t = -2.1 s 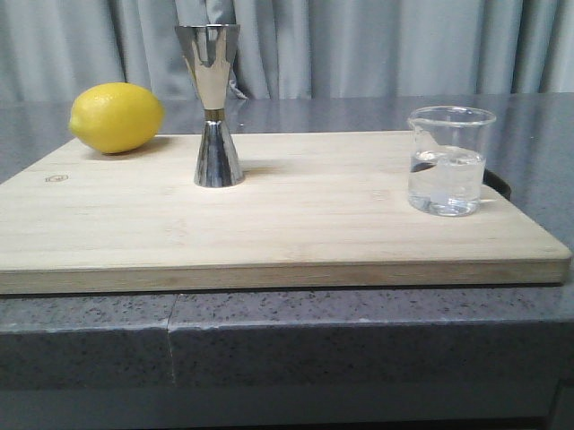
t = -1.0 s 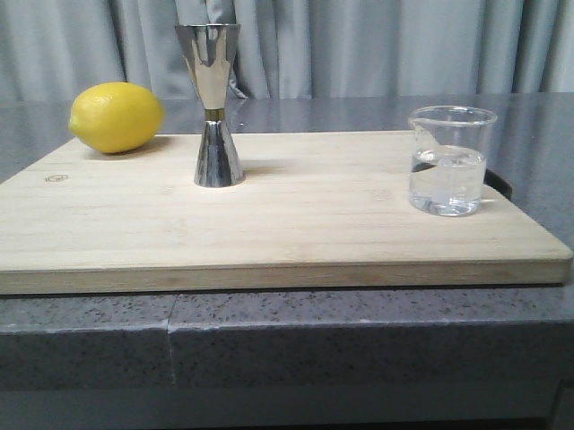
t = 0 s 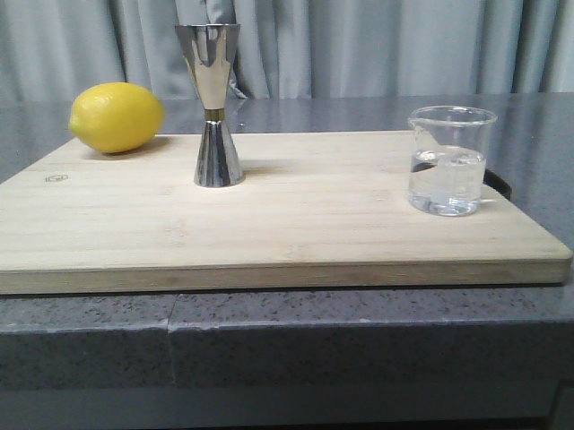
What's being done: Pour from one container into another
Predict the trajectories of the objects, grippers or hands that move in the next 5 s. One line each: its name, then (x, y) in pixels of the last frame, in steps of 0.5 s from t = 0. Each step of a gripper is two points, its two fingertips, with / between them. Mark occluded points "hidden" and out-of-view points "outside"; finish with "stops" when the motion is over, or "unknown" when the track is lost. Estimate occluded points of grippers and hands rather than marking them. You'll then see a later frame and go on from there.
steel double-cone jigger: (213, 105) (213, 105) (213, 105) (213, 105) (213, 105) (213, 105) (213, 105) (214, 104) (214, 102) (215, 93) (213, 66)
robot's left gripper: outside outside outside outside outside (10, 55)/(27, 31) (135, 51)/(138, 34) (215, 89)/(225, 91) (225, 111)/(231, 113) (232, 99)/(235, 100) (229, 51)/(233, 51)

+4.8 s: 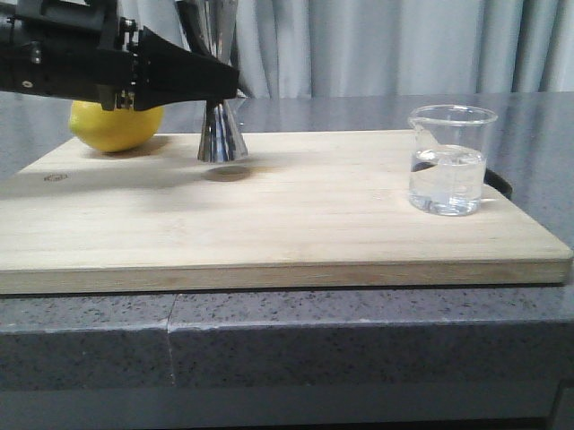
steel double-cone jigger: (215, 81) (212, 51) stops
small clear glass beaker: (449, 160) (449, 160) (449, 160) (449, 160) (441, 160) (429, 104) (416, 47) (402, 0) hidden hidden hidden
robot's left gripper: (232, 80)/(236, 80) (228, 44)/(232, 43) stops
robot's right gripper: outside outside outside (448, 98)/(520, 89) (382, 148)/(449, 133) (391, 153)/(437, 143) (390, 130)/(435, 123) outside outside outside outside

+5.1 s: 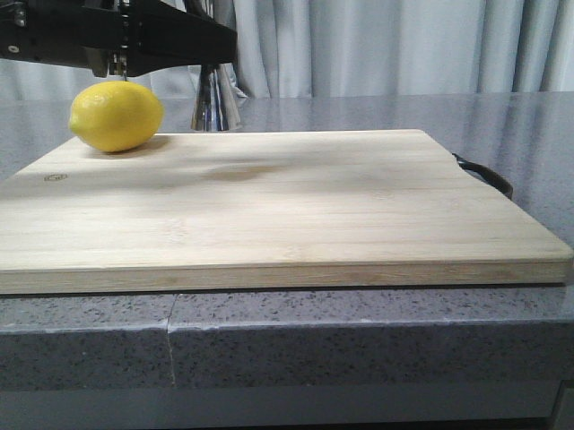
small clear glass beaker: hidden hidden hidden hidden hidden hidden hidden hidden (473, 49) (426, 104) (401, 133)
robot's right gripper: outside outside outside outside outside outside outside outside (449, 39)/(497, 38) (397, 96)/(441, 91) (370, 126)/(411, 115)

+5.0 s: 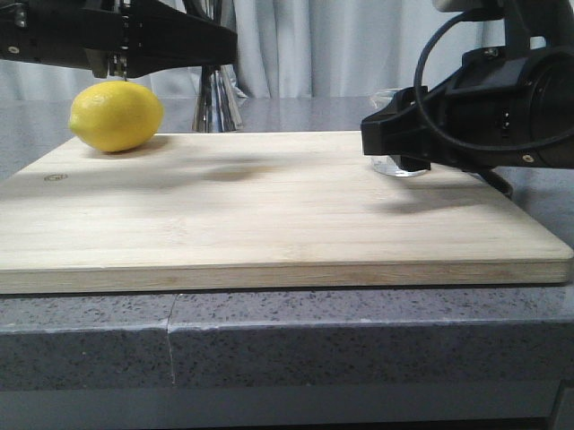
steel double-cone jigger: (213, 52) (213, 52) (213, 52) (213, 52) (213, 55) (215, 81) (218, 97) (218, 102) stops
robot's left gripper: (228, 45)/(232, 45) (228, 45)/(232, 45) (228, 45)/(232, 45) (228, 45)/(232, 45) (228, 46)/(232, 47) (232, 79)/(235, 81) (235, 104)/(238, 107) (233, 103)/(241, 107) (189, 94)/(197, 101) outside outside
robot's right gripper: (370, 126)/(411, 115) (363, 119)/(426, 104) (427, 143)/(501, 125) (491, 105)/(569, 89) (493, 102)/(571, 86) (495, 104)/(572, 85) (496, 105)/(572, 84) (495, 103)/(571, 81) (513, 73)/outside outside outside

